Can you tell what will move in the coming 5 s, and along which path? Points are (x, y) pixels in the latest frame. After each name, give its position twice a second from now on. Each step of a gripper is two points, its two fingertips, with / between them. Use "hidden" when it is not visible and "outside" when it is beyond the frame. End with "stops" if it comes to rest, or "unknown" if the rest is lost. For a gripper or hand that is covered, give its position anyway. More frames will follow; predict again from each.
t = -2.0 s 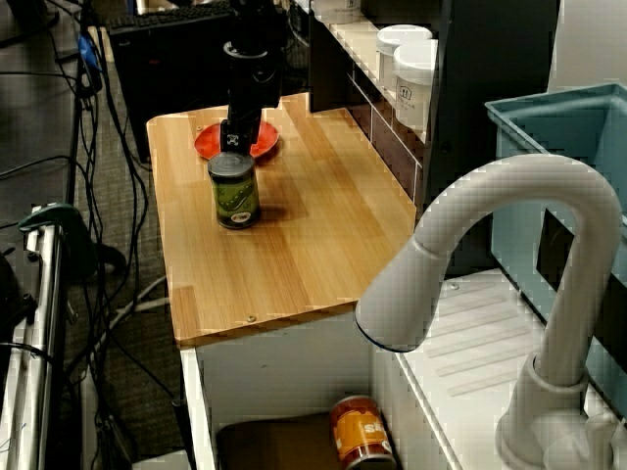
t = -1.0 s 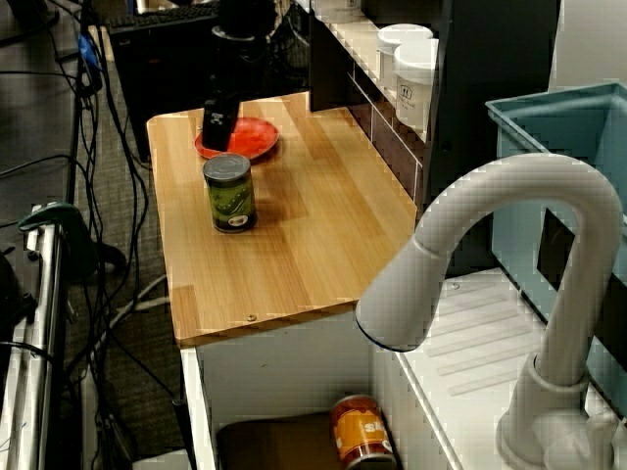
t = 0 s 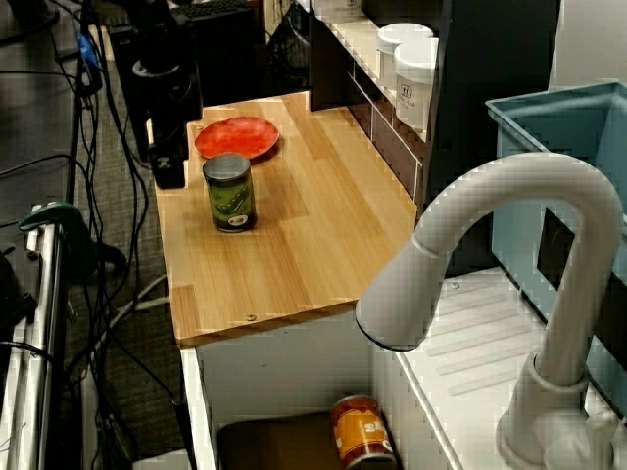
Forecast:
green can: (230, 193) (249, 192) (269, 191) (285, 188) (289, 183) (289, 183) (289, 183) (288, 184) (285, 186) (266, 191) (239, 194)
black robot gripper: (170, 187)/(176, 159) (202, 191)/(206, 162) (233, 194)/(236, 166) (256, 195)/(256, 166) (251, 185)/(247, 157) (244, 156)/(240, 130) (280, 130)/(272, 107) (326, 131)/(312, 116) (320, 167)/(303, 146) (298, 187)/(283, 162) (266, 188)/(254, 162)

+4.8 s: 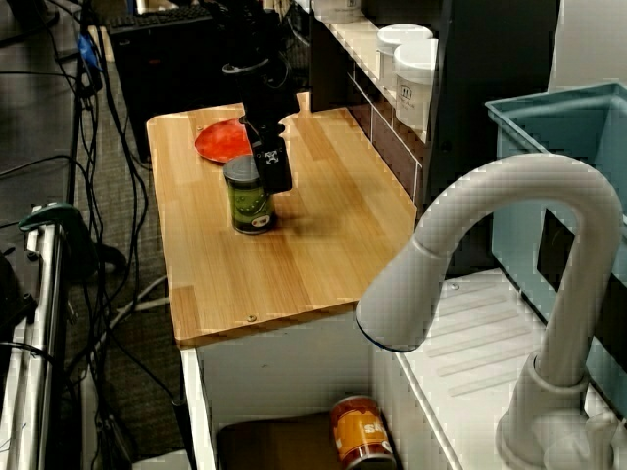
green can: (250, 195) (223, 193) (214, 193) (213, 193) (213, 193) (213, 193) (213, 193) (214, 197) (217, 210) (229, 236) (234, 244)
black robot gripper: (279, 192)/(265, 165) (247, 183)/(237, 157) (231, 157)/(222, 132) (203, 125)/(200, 102) (167, 142)/(187, 125) (141, 166)/(181, 147) (148, 188)/(193, 164) (167, 195)/(213, 174) (177, 209)/(224, 189) (186, 233)/(236, 209) (181, 215)/(229, 196)

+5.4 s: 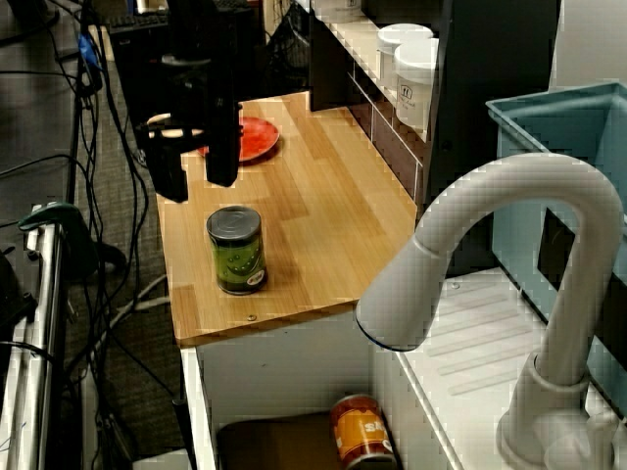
green can: (237, 250) (237, 250) (237, 250) (237, 250) (237, 250) (236, 248) (224, 230) (207, 202) (200, 181) (205, 165) (211, 156)
black robot gripper: (177, 201)/(223, 185) (180, 200)/(229, 183) (189, 215)/(242, 196) (198, 262)/(256, 236) (214, 309)/(275, 283) (226, 295)/(282, 274) (207, 261)/(263, 248) (185, 227)/(241, 219) (182, 210)/(234, 200) (190, 193)/(239, 183) (210, 175)/(255, 165)

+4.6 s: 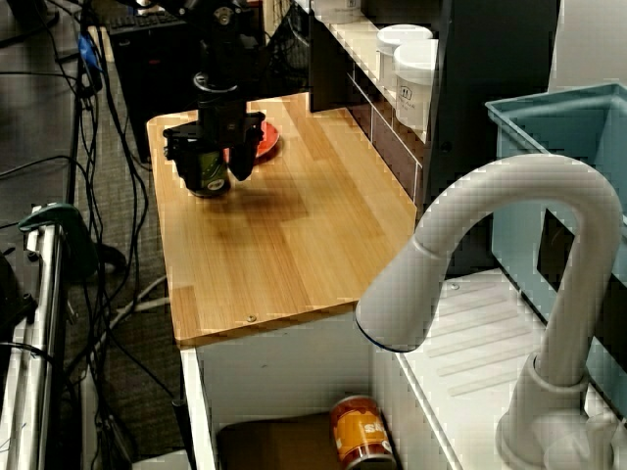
green can: (207, 162) (212, 155) (213, 154) (213, 154) (213, 154) (213, 154) (213, 155) (215, 156) (217, 169) (230, 182) (239, 206)
black robot gripper: (193, 190)/(241, 179) (214, 171)/(258, 162) (215, 122)/(255, 117) (196, 102)/(224, 95) (170, 100)/(190, 89) (159, 121)/(170, 104) (181, 139)/(183, 119) (198, 140)/(193, 132) (208, 148)/(196, 139) (226, 158)/(208, 146) (231, 192)/(214, 176)

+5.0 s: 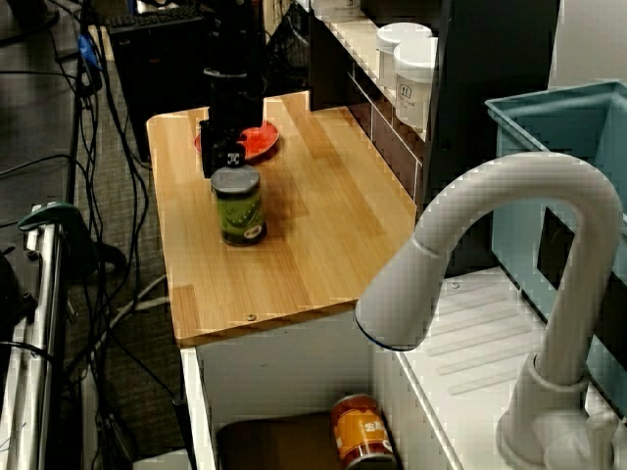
green can: (239, 206) (246, 235) (248, 247) (249, 250) (249, 250) (249, 250) (249, 250) (248, 249) (246, 245) (244, 242) (235, 217)
black robot gripper: (231, 192)/(214, 176) (238, 221)/(222, 198) (233, 228)/(223, 206) (214, 199)/(222, 177) (205, 197)/(233, 173) (205, 210)/(243, 180) (216, 201)/(260, 172) (231, 248)/(284, 225) (227, 258)/(282, 243) (222, 267)/(281, 261) (212, 238)/(269, 233)

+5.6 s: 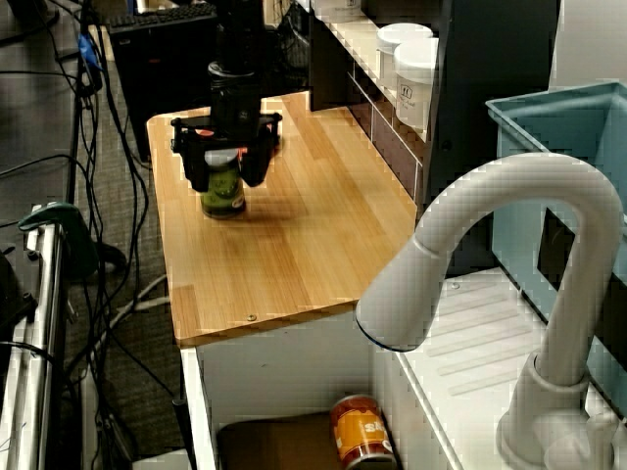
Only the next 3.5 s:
green can: (220, 181) (222, 158) (227, 141) stops
red plate: (237, 140) (241, 135) (245, 129) stops
black robot gripper: (199, 191)/(253, 186) (205, 166)/(254, 159) (214, 152)/(258, 143) (218, 153)/(261, 146) (222, 151)/(262, 142) (223, 152)/(262, 143) (224, 122)/(261, 116) (207, 103)/(237, 96)

